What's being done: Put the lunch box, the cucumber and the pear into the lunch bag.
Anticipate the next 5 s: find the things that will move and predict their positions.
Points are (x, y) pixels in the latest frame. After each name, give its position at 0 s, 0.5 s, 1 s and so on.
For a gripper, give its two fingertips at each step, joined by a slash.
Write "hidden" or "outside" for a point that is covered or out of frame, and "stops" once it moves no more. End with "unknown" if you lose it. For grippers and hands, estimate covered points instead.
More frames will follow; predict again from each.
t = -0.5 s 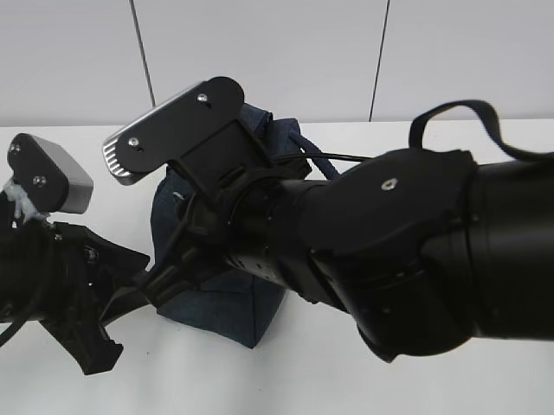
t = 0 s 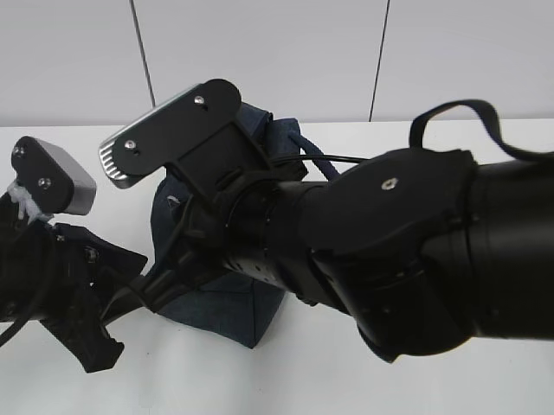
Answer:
dark blue lunch bag: (231, 231) (231, 231) (231, 231) (232, 231) (235, 233) (240, 239) (244, 244) (247, 246) (245, 246) stops
robot's left gripper: (154, 268)/(167, 288) (157, 258)/(174, 282) (186, 264)/(197, 278) (193, 272)/(194, 273) (195, 281)/(196, 282) (197, 302)/(197, 303) (207, 310)/(210, 315) (170, 211)/(189, 231) (184, 111)/(209, 112) (204, 138)/(228, 139) (230, 153)/(235, 153)
robot's right gripper: (180, 222)/(181, 221) (179, 222)/(180, 222) (179, 222)/(180, 222) (180, 177)/(181, 177) (243, 112)/(243, 112) (277, 89)/(278, 89) (268, 98)/(269, 98) stops

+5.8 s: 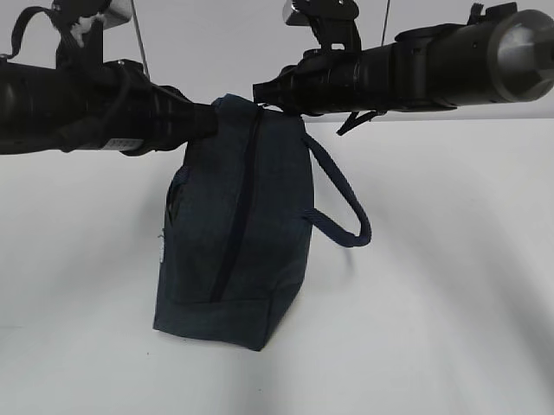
dark blue lunch bag: (237, 227) (190, 201) (174, 216) stops
robot's left gripper: (220, 121)/(220, 121) (202, 88)/(203, 88) (194, 94)/(211, 92) (182, 107)/(207, 110) (118, 183)/(141, 195) outside/(2, 163) outside outside stops
robot's right gripper: (271, 96)/(271, 96) (275, 112)/(275, 112) (271, 103)/(297, 102) (283, 16)/(322, 10) (361, 162)/(397, 149) outside outside outside stops

